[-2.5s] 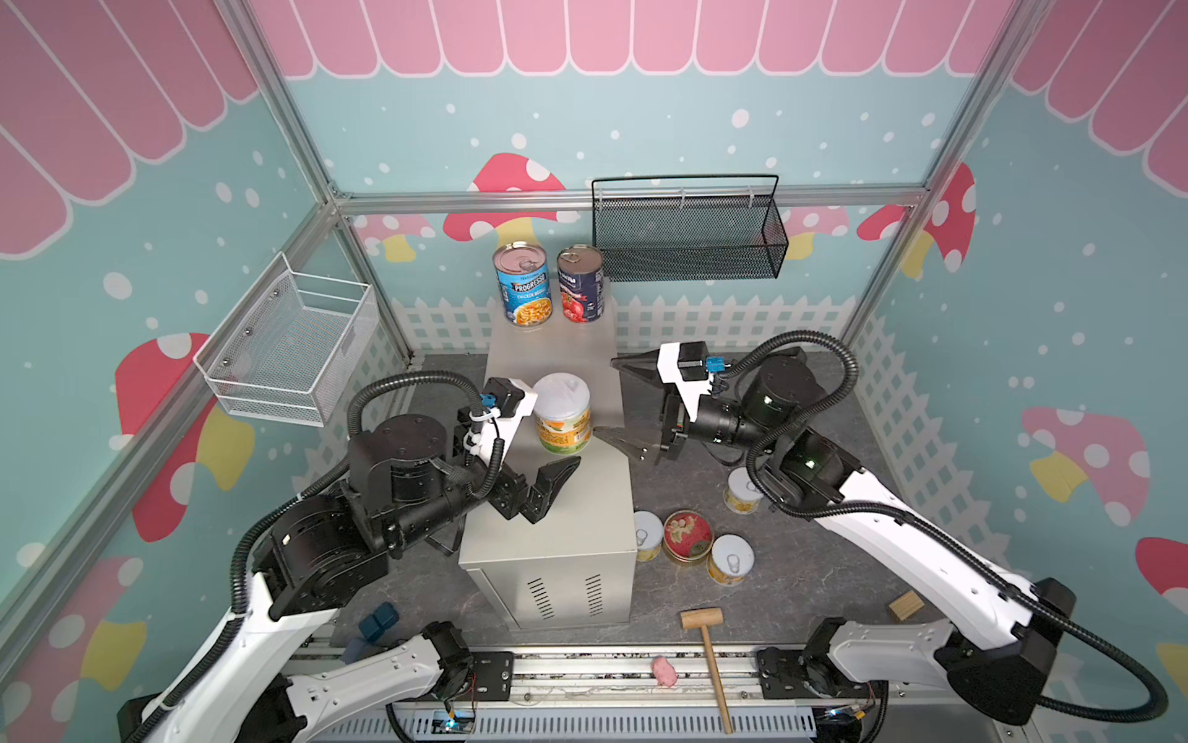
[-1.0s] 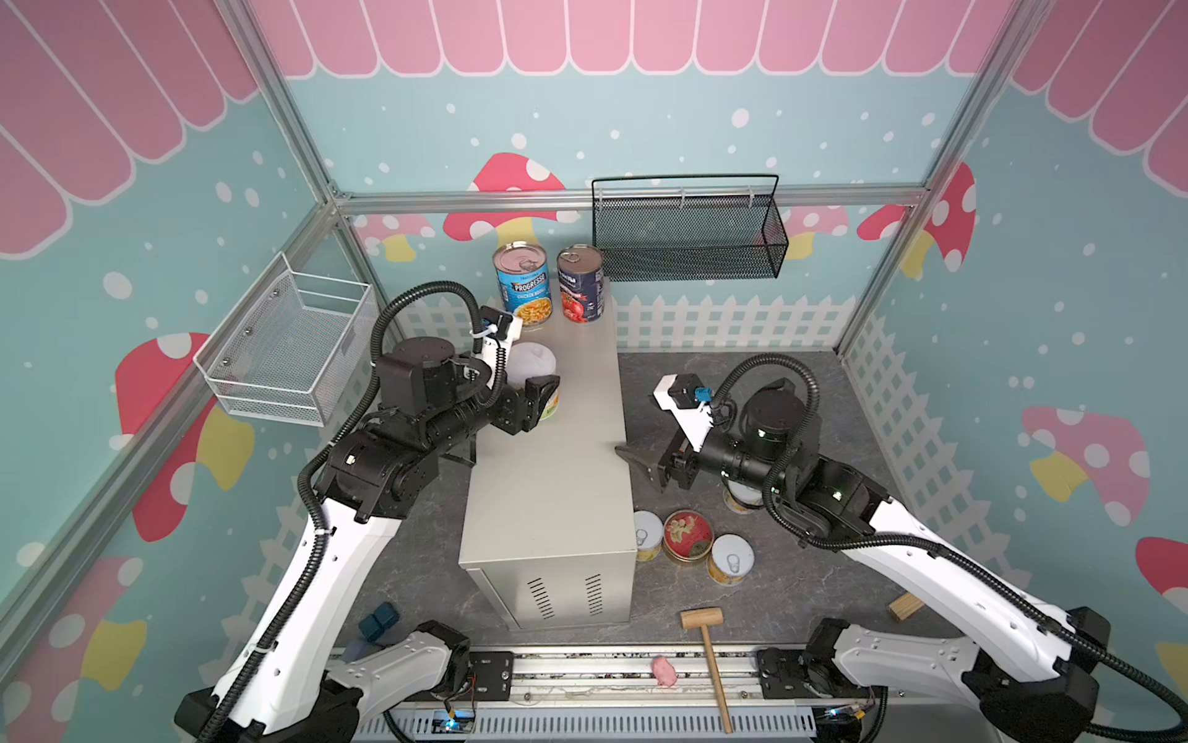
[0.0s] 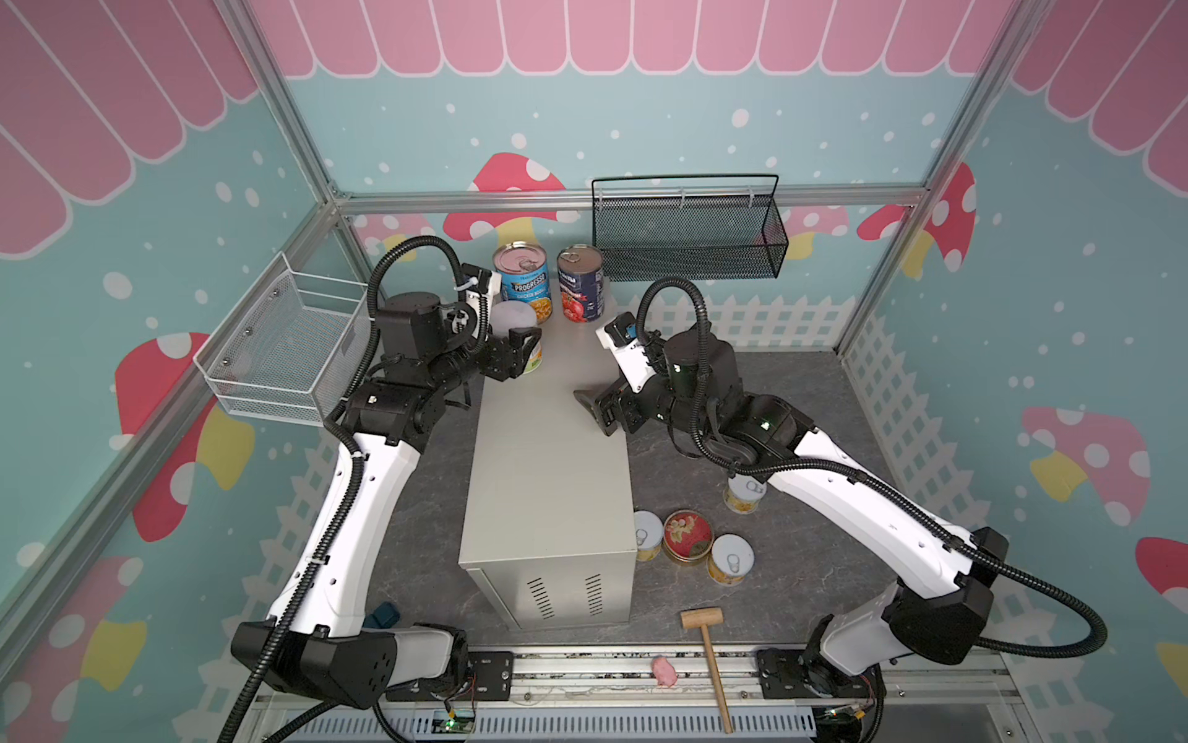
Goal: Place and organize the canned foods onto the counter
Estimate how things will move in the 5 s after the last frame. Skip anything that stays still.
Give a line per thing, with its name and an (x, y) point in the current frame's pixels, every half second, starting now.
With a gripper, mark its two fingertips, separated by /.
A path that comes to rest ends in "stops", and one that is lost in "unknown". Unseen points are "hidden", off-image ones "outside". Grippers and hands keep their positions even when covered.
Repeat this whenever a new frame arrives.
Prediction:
robot's left gripper: (498, 318)/(536, 331) (499, 312)/(547, 329) (454, 324)/(513, 333) (446, 343)/(502, 345) (456, 346)/(509, 347) (440, 345)/(496, 342) (409, 346)/(466, 337) (433, 343)/(485, 337) (441, 340)/(491, 335) stops
robot's right gripper: (575, 390)/(617, 361) (573, 386)/(616, 357) (577, 381)/(623, 353) (582, 379)/(628, 353) (584, 381)/(631, 354) (585, 380)/(633, 353) (562, 364)/(586, 346) (547, 350)/(562, 340) stops

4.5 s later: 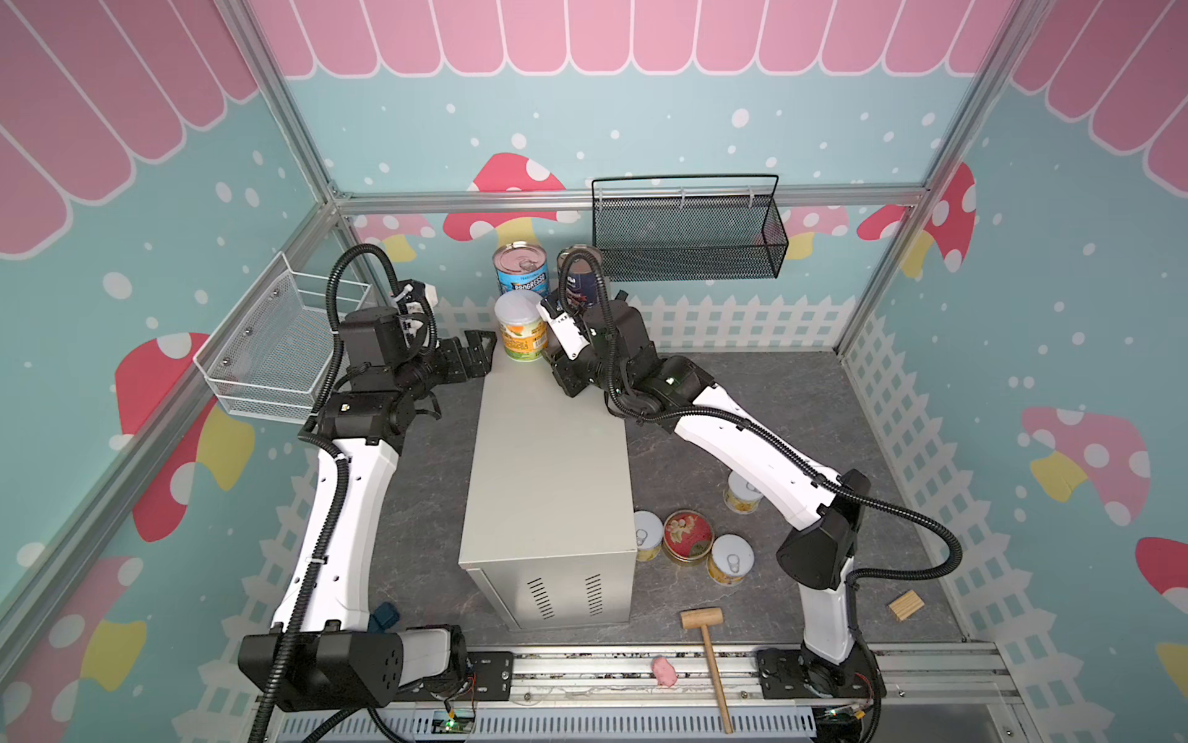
robot's left gripper: (443, 341)/(492, 336) (445, 341)/(494, 336) (447, 341)/(495, 335) (444, 342)/(493, 335) (458, 360)/(514, 362) (527, 436)/(569, 480) (563, 462)/(596, 519) (568, 463)/(600, 520) (595, 459)/(622, 517) (615, 458)/(641, 516) (613, 455)/(641, 514)
robot's right gripper: (544, 350)/(559, 341) (544, 351)/(560, 342) (544, 349)/(559, 340) (548, 355)/(567, 344) (599, 385)/(640, 361) (669, 441)/(719, 425) (725, 474)/(773, 483) (726, 483)/(771, 495) (724, 482)/(763, 493) (725, 482)/(758, 490) (720, 473)/(753, 478)

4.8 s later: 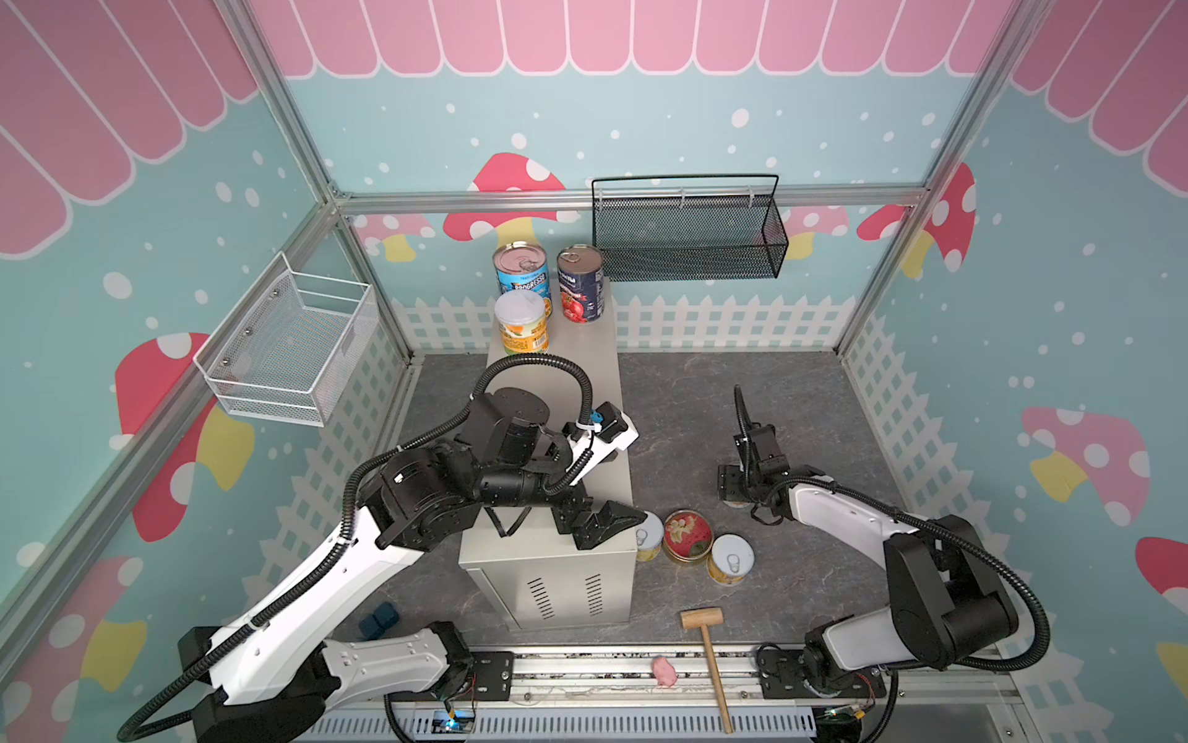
yellow pull-tab can: (741, 487) (731, 457) (700, 404) (669, 351) (638, 316) (607, 351) (589, 358) (585, 354) stops
robot's left gripper: (617, 458)/(643, 517) (604, 452)/(633, 512) (592, 444)/(625, 502) (560, 421)/(604, 473) (513, 397)/(567, 429) (479, 399)/(537, 423) (484, 405)/(540, 430) (484, 406)/(540, 431) (489, 399)/(545, 425) (496, 401)/(550, 427) (502, 398)/(556, 424)
robot's right gripper: (722, 478)/(755, 485) (713, 453)/(746, 456) (690, 413)/(720, 405) (680, 357)/(705, 334) (623, 324)/(648, 299) (596, 364)/(622, 342) (575, 367)/(602, 344) (570, 361)/(598, 338) (570, 360)/(599, 337) (563, 352)/(596, 330) (570, 368)/(606, 345)

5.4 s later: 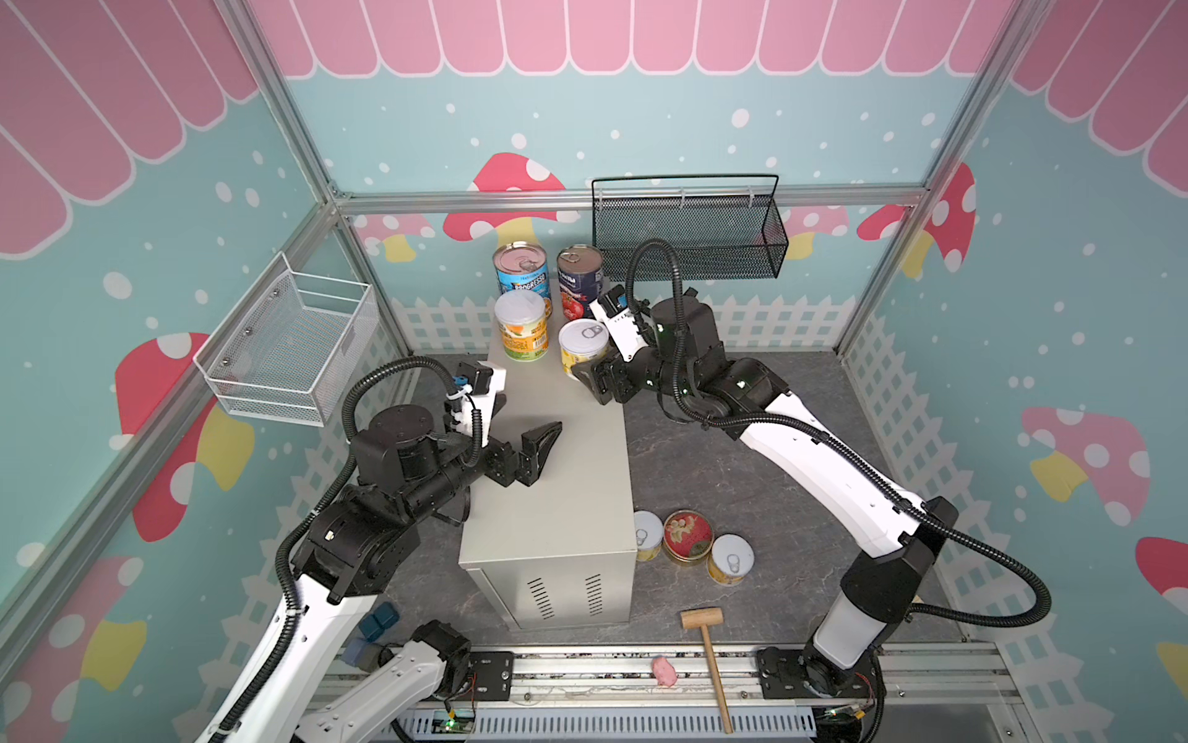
robot's right gripper: (573, 366)/(608, 345) (575, 352)/(605, 336) (570, 352)/(602, 336) (565, 344)/(600, 329) (569, 339)/(601, 326) (571, 336)/(602, 324) (567, 341)/(605, 326) (613, 370)/(662, 352) (632, 361)/(681, 348) (617, 333)/(665, 322) (610, 331)/(657, 320)

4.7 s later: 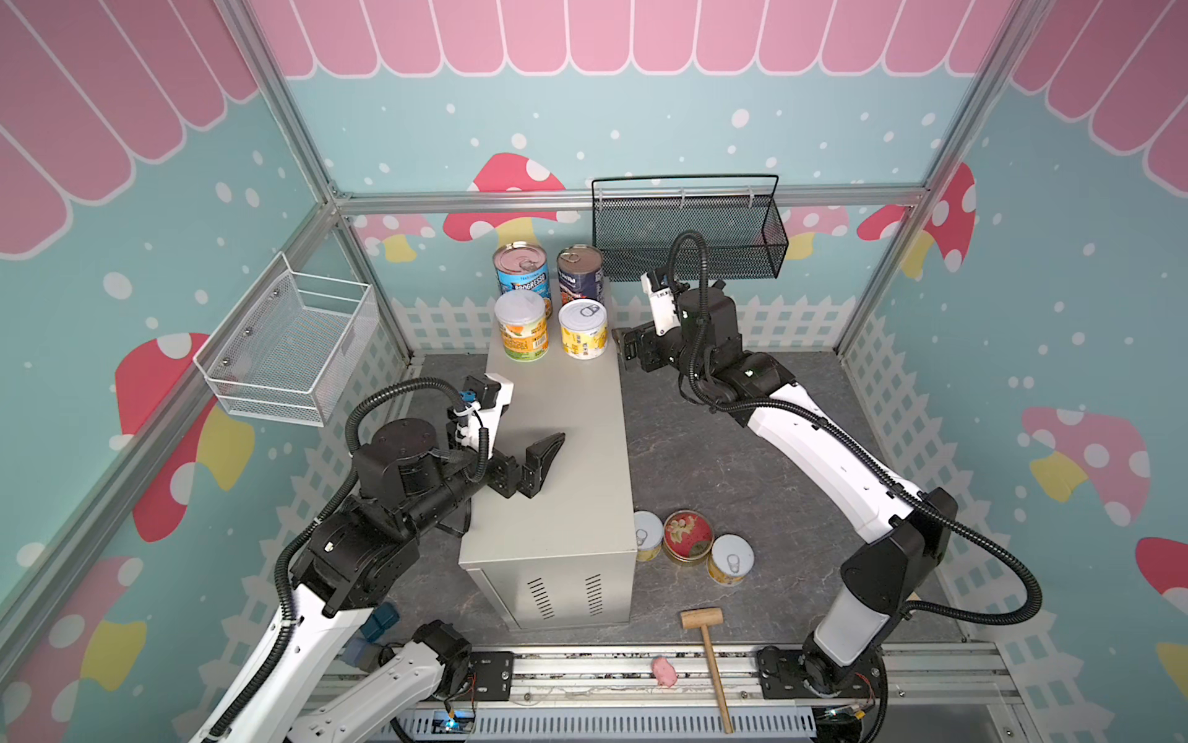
robot's left gripper: (510, 404)/(562, 436) (509, 404)/(561, 436) (509, 404)/(562, 437) (532, 412)/(580, 451) (568, 424)/(609, 474) (571, 427)/(610, 478) (567, 429)/(605, 477) (565, 430)/(604, 479) (567, 431)/(604, 480) (579, 436)/(614, 486) (610, 454)/(638, 510)
robot's right gripper: (615, 329)/(662, 318) (610, 332)/(656, 320) (608, 333)/(654, 321) (656, 373)/(705, 363) (700, 493)/(746, 494) (689, 544)/(738, 544) (710, 580)/(760, 582) (701, 572)/(745, 576) (706, 561)/(747, 567) (710, 547)/(746, 553) (710, 547)/(745, 553)

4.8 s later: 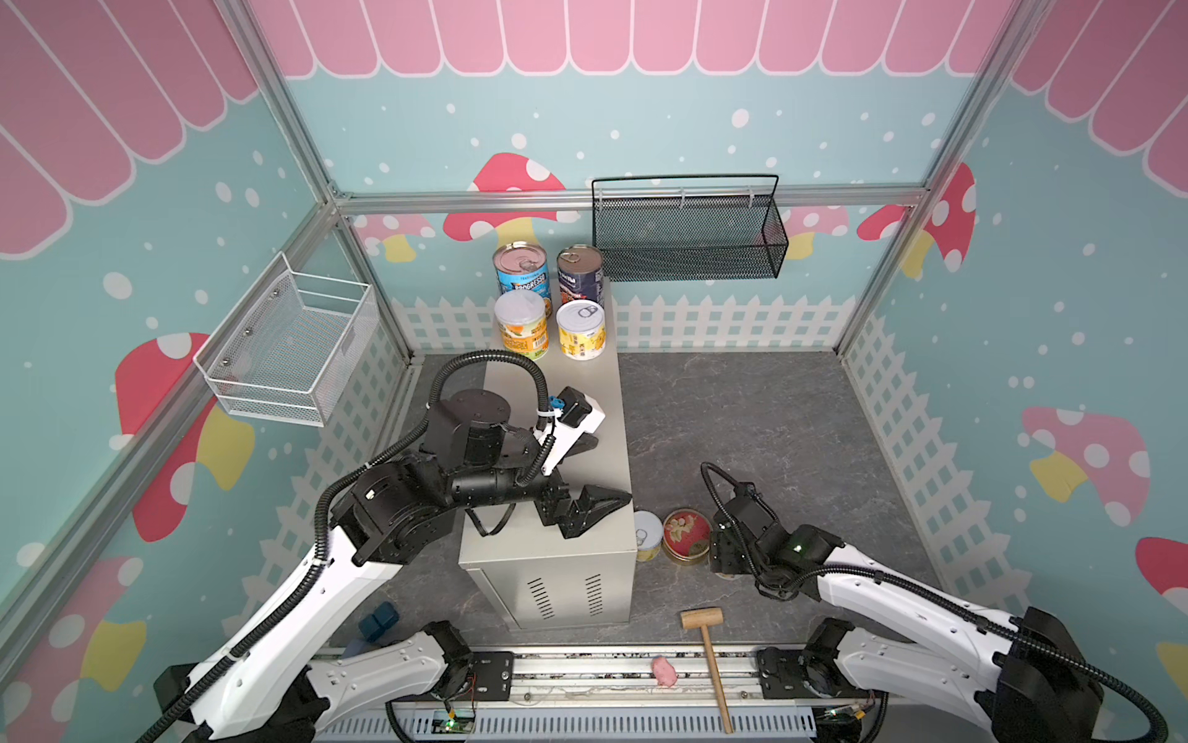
orange-yellow pull-tab can: (731, 554) (733, 552) (732, 513) (705, 427) (653, 377) (617, 392) (577, 398) (552, 402) stops
robot's left gripper: (598, 445)/(628, 498) (613, 459)/(640, 517) (598, 450)/(629, 508) (557, 434)/(598, 489) (500, 424)/(554, 472) (486, 421)/(542, 468) (484, 418)/(541, 464) (472, 417)/(531, 461) (484, 416)/(541, 460) (500, 409)/(556, 453) (513, 394)/(568, 435)
robot's right gripper: (708, 547)/(746, 553) (711, 547)/(747, 553) (714, 509)/(751, 513) (692, 426)/(731, 414) (634, 382)/(667, 356) (605, 401)/(630, 368) (561, 416)/(584, 380) (533, 413)/(557, 374) (523, 412)/(549, 371) (539, 408)/(575, 363) (606, 434)/(646, 384)

